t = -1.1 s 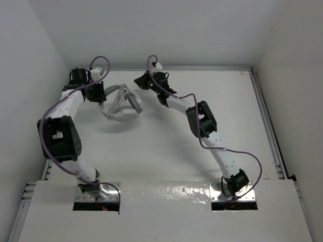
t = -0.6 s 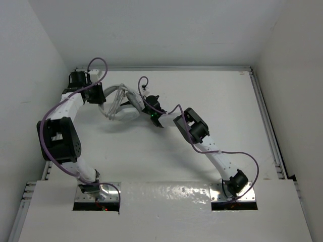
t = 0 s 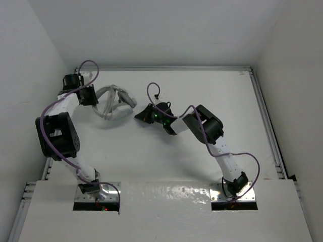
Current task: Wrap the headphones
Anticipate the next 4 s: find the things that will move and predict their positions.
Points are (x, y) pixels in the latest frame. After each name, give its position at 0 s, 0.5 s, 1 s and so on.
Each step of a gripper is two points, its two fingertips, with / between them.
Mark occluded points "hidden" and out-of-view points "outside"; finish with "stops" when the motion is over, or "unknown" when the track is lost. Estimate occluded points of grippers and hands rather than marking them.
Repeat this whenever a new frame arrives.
white wired headphones: (115, 102) (97, 111) (95, 112) stops
robot's left gripper: (97, 102)/(98, 102) (78, 114)/(79, 113) (79, 118)/(80, 118) (70, 112)/(79, 108) (58, 103)/(72, 99) (48, 103)/(64, 98) (48, 111)/(64, 106) (43, 112)/(60, 106) (42, 116)/(60, 111)
robot's right gripper: (135, 116)/(135, 116) (137, 116)/(137, 116) (139, 118)/(139, 118) (140, 119)/(140, 119) (146, 109)/(149, 109) (196, 94)/(210, 97) (233, 113)/(245, 126) (239, 115)/(251, 130) (239, 116)/(251, 131)

